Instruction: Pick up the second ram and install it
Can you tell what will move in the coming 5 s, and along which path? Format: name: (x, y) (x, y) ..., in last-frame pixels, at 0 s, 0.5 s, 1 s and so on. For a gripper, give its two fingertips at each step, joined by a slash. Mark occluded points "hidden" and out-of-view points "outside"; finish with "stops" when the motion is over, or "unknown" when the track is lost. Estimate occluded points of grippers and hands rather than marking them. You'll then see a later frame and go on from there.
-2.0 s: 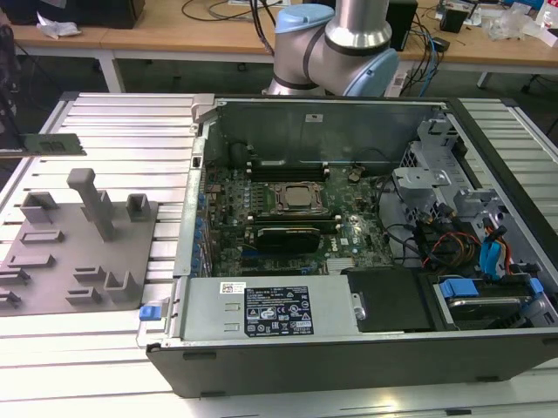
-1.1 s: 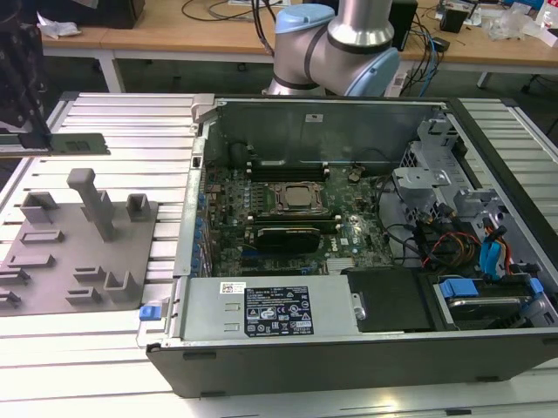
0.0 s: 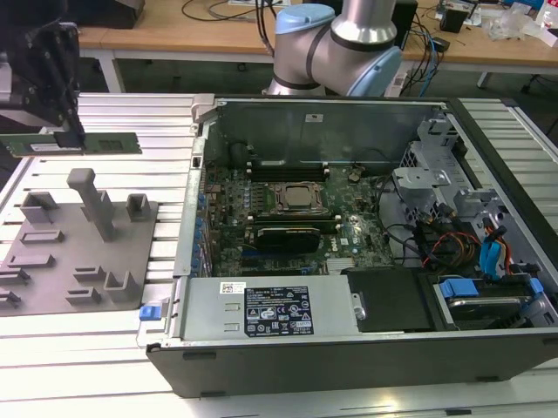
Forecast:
green RAM stick: (71, 144) (89, 143) (107, 143) (125, 143) (144, 143) (163, 143) (185, 142) (208, 142) (223, 141) (241, 140) (259, 140)
gripper: (68, 155)/(67, 158) (89, 155)/(88, 157) (107, 154)/(106, 157) (123, 154)/(122, 156) (141, 154)/(140, 156) (158, 153)/(158, 155) (182, 152)/(181, 155) (202, 152)/(202, 154) (218, 151)/(217, 153) (235, 150)/(235, 152) (249, 150)/(249, 152)

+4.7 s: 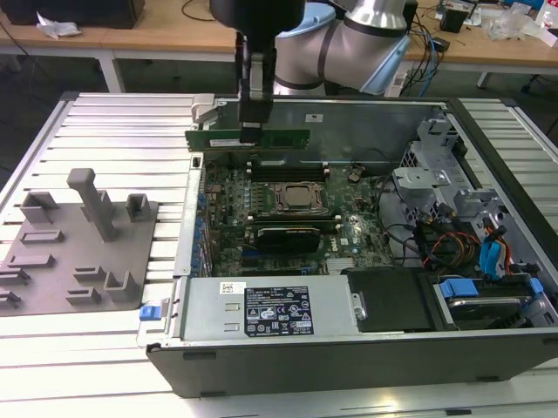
green RAM stick: (248, 140) (267, 140) (285, 139) (302, 138) (319, 136) (326, 134) (327, 132) (328, 129) (328, 134) (329, 139) (330, 144)
gripper: (240, 150)/(240, 152) (257, 149)/(257, 151) (277, 148)/(277, 150) (295, 147)/(295, 149) (314, 146)/(315, 148) (318, 142)/(318, 144) (318, 136)/(319, 137) (320, 137)/(320, 139) (321, 142)/(321, 144) (321, 147)/(322, 149) (322, 152)/(322, 154)

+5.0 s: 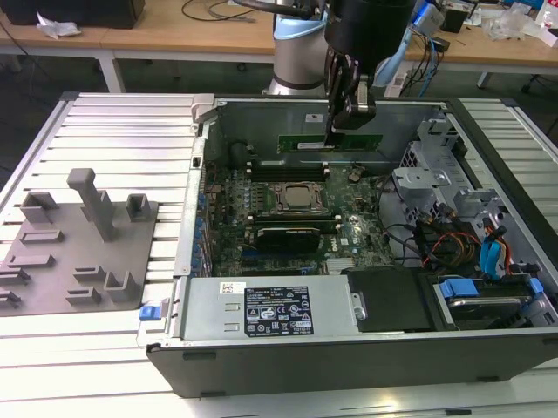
green RAM stick: (330, 144) (330, 145) (330, 146) (330, 147) (329, 149) (329, 152) (328, 155) (327, 157) (327, 159) (326, 164) (324, 163)
gripper: (322, 152)/(322, 154) (322, 154)/(322, 156) (322, 154)/(322, 156) (322, 154)/(322, 156) (321, 156)/(322, 158) (321, 160)/(321, 162) (320, 162)/(320, 164) (320, 164)/(320, 166) (319, 167)/(320, 169) (318, 173)/(318, 174) (317, 168)/(317, 170)

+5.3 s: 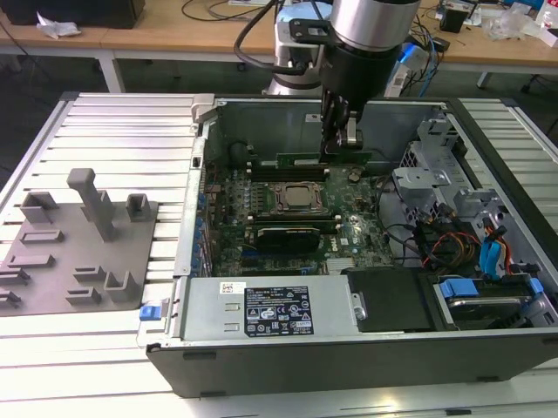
green RAM stick: (323, 160) (323, 162) (322, 164) (322, 166) (319, 170) (316, 174) (313, 177) (311, 181) (311, 183) (310, 186) (310, 188)
gripper: (316, 167)/(316, 169) (316, 169)/(316, 171) (315, 171)/(316, 173) (315, 173)/(315, 175) (309, 176)/(309, 178) (305, 181)/(305, 183) (304, 185)/(304, 187) (304, 187)/(304, 189) (303, 189)/(304, 191) (303, 192)/(303, 193) (303, 194)/(303, 196)

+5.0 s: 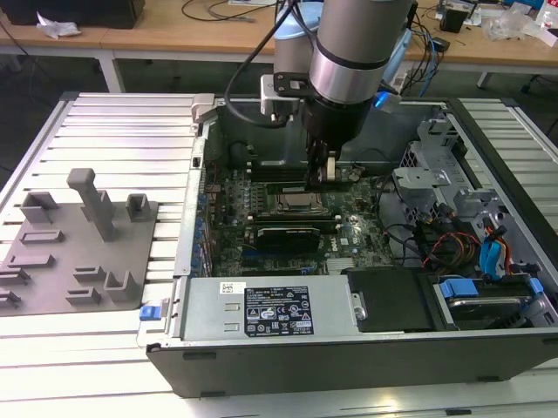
green RAM stick: (310, 188) (309, 190) (309, 191) (309, 192) (307, 194) (305, 196) (302, 197) (301, 200) (299, 204) (298, 207) (297, 211)
gripper: (303, 194)/(303, 196) (302, 196)/(303, 197) (302, 197)/(302, 199) (302, 198)/(302, 200) (300, 195)/(300, 197) (297, 199)/(297, 201) (295, 204)/(296, 205) (295, 206)/(295, 207) (290, 218)/(290, 220) stops

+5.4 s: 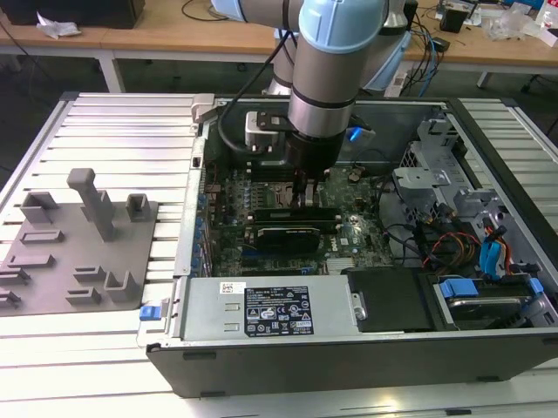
gripper: (289, 219)/(289, 221) (288, 220)/(289, 222) (289, 216)/(289, 221) (290, 202)/(290, 206) (290, 202)/(290, 202) (293, 202)/(293, 203) (306, 208)/(306, 208) (314, 213)/(314, 213) (314, 216)/(314, 216) (315, 218)/(315, 219) (309, 215)/(309, 215)

